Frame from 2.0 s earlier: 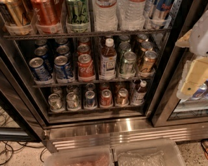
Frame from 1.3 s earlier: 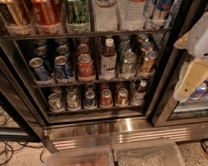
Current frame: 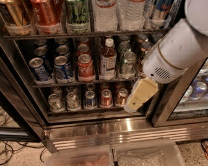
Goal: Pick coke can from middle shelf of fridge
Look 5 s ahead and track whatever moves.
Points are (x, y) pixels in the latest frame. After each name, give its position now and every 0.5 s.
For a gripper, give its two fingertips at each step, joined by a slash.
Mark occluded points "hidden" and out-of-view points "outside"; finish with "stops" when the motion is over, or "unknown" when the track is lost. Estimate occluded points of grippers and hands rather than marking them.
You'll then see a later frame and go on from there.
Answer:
robot gripper with yellow fingers: (128, 110)/(142, 63) (111, 113)/(129, 68) (102, 113)/(123, 70) (97, 112)/(121, 71) (91, 111)/(118, 72) (85, 108)/(118, 71) (80, 105)/(117, 69) (79, 104)/(116, 69) (78, 102)/(114, 67) (76, 101)/(112, 65) (74, 99)/(109, 63)

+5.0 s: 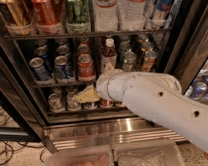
robot gripper with yellow fingers: (74, 99)/(109, 63) (72, 96)/(106, 61) (69, 93)/(103, 58) (68, 94)/(100, 59) (66, 95)/(98, 60) (67, 92)/(95, 60) (72, 83)/(94, 57) (74, 78)/(96, 53) (74, 77)/(95, 51) (72, 78)/(93, 52) (70, 80)/(90, 52)

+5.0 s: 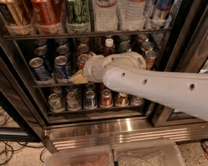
red Coca-Cola can: (85, 67) (85, 67) (85, 67) (85, 67) (84, 67) (84, 65) (82, 66) (78, 68) (74, 72) (74, 78) (78, 83)
red Coca-Cola can: (84, 57) (84, 56) (84, 57) (85, 57) (85, 57) (85, 57) (85, 54) (85, 55) (85, 57) (85, 62) (86, 67)
red Coca-Cola can: (85, 48) (85, 48) (85, 48) (85, 48) (85, 48) (85, 49) (85, 46) (85, 47) (85, 48) (85, 53) (85, 57)
robot gripper with yellow fingers: (70, 80)/(90, 52) (74, 73)/(90, 53) (75, 71)/(91, 54) (75, 70)/(91, 53) (74, 69)/(90, 52) (73, 67)/(88, 50) (70, 68)/(84, 50) (66, 70)/(81, 53) (62, 73)/(78, 56) (61, 80)/(78, 61) (65, 84)/(83, 65)

